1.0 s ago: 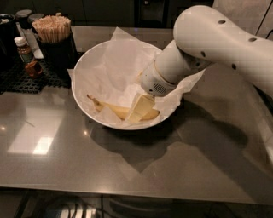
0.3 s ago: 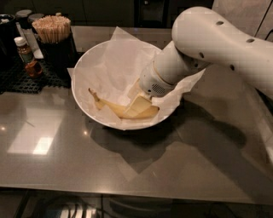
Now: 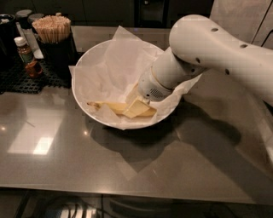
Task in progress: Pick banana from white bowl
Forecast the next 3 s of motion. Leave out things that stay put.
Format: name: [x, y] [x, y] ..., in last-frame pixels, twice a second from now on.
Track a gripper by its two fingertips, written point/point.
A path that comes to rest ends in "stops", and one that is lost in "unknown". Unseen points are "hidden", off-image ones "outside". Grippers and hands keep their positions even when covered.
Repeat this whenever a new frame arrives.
yellow banana: [122, 109] [122, 108] [122, 108] [114, 101] [107, 95] [127, 95] [160, 109]
robot gripper: [126, 116]/[127, 102] [125, 115]/[126, 102] [125, 115]/[126, 102] [121, 109]/[123, 93] [116, 102]/[121, 84] [136, 105]/[141, 83] [163, 122]/[170, 96]

